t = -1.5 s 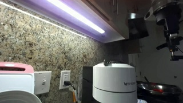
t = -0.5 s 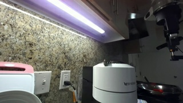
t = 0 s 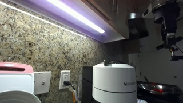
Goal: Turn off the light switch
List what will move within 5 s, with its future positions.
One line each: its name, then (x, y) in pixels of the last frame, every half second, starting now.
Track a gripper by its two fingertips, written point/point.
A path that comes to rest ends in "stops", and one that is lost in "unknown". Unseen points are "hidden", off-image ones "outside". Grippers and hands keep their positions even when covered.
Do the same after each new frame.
gripper: (168, 49)/(171, 45) (152, 47)/(159, 46) (131, 41)/(134, 42) (118, 39)/(116, 43) (107, 40)/(103, 45) (97, 37)/(89, 43) (95, 50)/(80, 55) (92, 55)/(72, 58) (92, 65)/(72, 70) (90, 64)/(70, 69) (87, 66)/(68, 74)

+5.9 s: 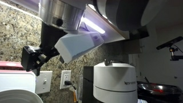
gripper: (60, 62)/(37, 73) (61, 67)/(39, 74) (60, 72)/(36, 75) (61, 65)/(40, 68) (61, 65)/(39, 68) (62, 67)/(42, 70) (64, 70)/(46, 73) (56, 72)/(36, 74) (51, 74)/(31, 75) (47, 75)/(34, 75) (42, 76)/(40, 75)

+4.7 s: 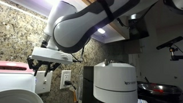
gripper: (45, 76)/(35, 75) (42, 75)/(41, 75) (49, 74)/(48, 74) (50, 77)/(50, 77) (49, 77)/(49, 77) (50, 79)/(49, 79) (48, 79)/(48, 79) (46, 79)/(46, 79) (46, 79)/(45, 79) (46, 79)/(46, 79) (47, 80)/(47, 81)

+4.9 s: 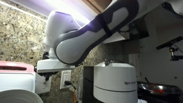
gripper: (47, 80)/(47, 80) (48, 81)/(47, 81) (48, 81)/(48, 81) (50, 87)/(49, 87) (48, 81)/(48, 81) (42, 77)/(42, 77) (44, 76)/(43, 76) (44, 77)/(43, 77) (45, 77)/(45, 77) (47, 78)/(47, 78) (47, 80)/(47, 80)

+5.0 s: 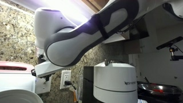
gripper: (47, 80)/(47, 80) (47, 80)/(47, 80) (48, 85)/(48, 85) (50, 91)/(50, 91) (43, 83)/(42, 83) (38, 75)/(38, 76) (38, 73)/(38, 74) (44, 66)/(44, 66) (47, 54)/(47, 54) (60, 41)/(60, 41) (75, 37)/(74, 37)

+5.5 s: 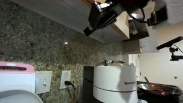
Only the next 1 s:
gripper: (85, 34)/(85, 34) (99, 29)/(99, 29) (110, 27)/(109, 26)

